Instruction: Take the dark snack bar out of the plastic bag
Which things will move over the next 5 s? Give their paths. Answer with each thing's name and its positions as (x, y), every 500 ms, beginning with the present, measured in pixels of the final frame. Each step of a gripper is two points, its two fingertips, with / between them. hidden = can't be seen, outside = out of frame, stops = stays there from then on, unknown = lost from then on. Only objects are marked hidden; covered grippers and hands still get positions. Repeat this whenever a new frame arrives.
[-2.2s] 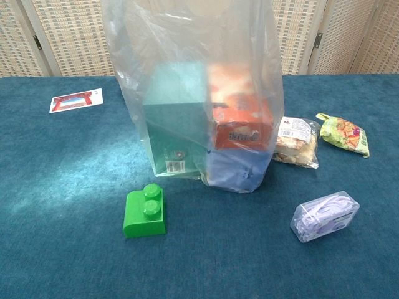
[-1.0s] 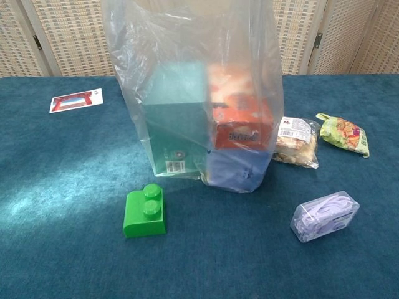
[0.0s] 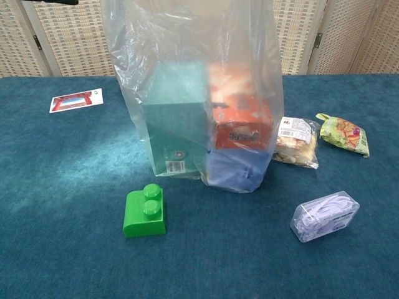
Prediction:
teal box: (176, 118) (176, 118) (176, 118) (176, 118) (176, 118) (176, 118) (176, 118) (175, 118) (172, 118) (167, 117) (166, 117)
orange snack box: (238, 107) (238, 107) (238, 107) (238, 107) (238, 107) (238, 107) (238, 107) (235, 106) (229, 104) (222, 104) (221, 104)
blue soft pack: (236, 151) (236, 151) (236, 151) (236, 151) (236, 151) (236, 151) (236, 151) (235, 149) (232, 147) (228, 147) (228, 146)
left gripper: (78, 2)/(77, 1) (102, 0)/(101, 0) (118, 1)/(117, 0) (127, 1)/(125, 0) outside (149, 0)/(148, 0) (162, 1)/(161, 0) (169, 0)/(168, 0) (181, 0)/(180, 0) (194, 0)/(193, 0) (196, 0)/(195, 0)

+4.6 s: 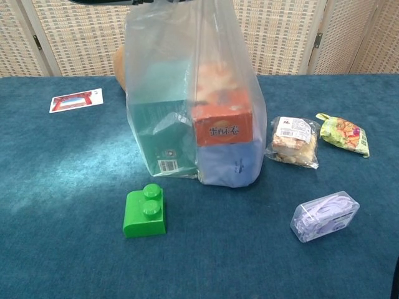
clear plastic bag: (193, 93) (193, 93) (194, 94) (193, 94) (193, 94) (194, 94) (195, 95) (190, 95) (184, 94) (176, 93) (161, 93)
teal box: (166, 117) (166, 117) (166, 117) (167, 117) (168, 118) (169, 119) (169, 119) (167, 118) (160, 117) (149, 119) (133, 121)
orange snack box: (221, 104) (221, 104) (221, 104) (221, 106) (223, 108) (225, 108) (225, 108) (222, 108) (213, 107) (205, 106) (190, 108)
blue soft pack: (228, 146) (228, 146) (228, 146) (228, 148) (228, 150) (229, 151) (229, 151) (227, 150) (223, 149) (217, 147) (203, 149)
left gripper: (196, 0)/(195, 0) (196, 0)/(195, 0) (215, 2)/(214, 0) (205, 0)/(204, 0) (198, 0)/(197, 0) outside (211, 0)/(209, 0) outside outside outside outside

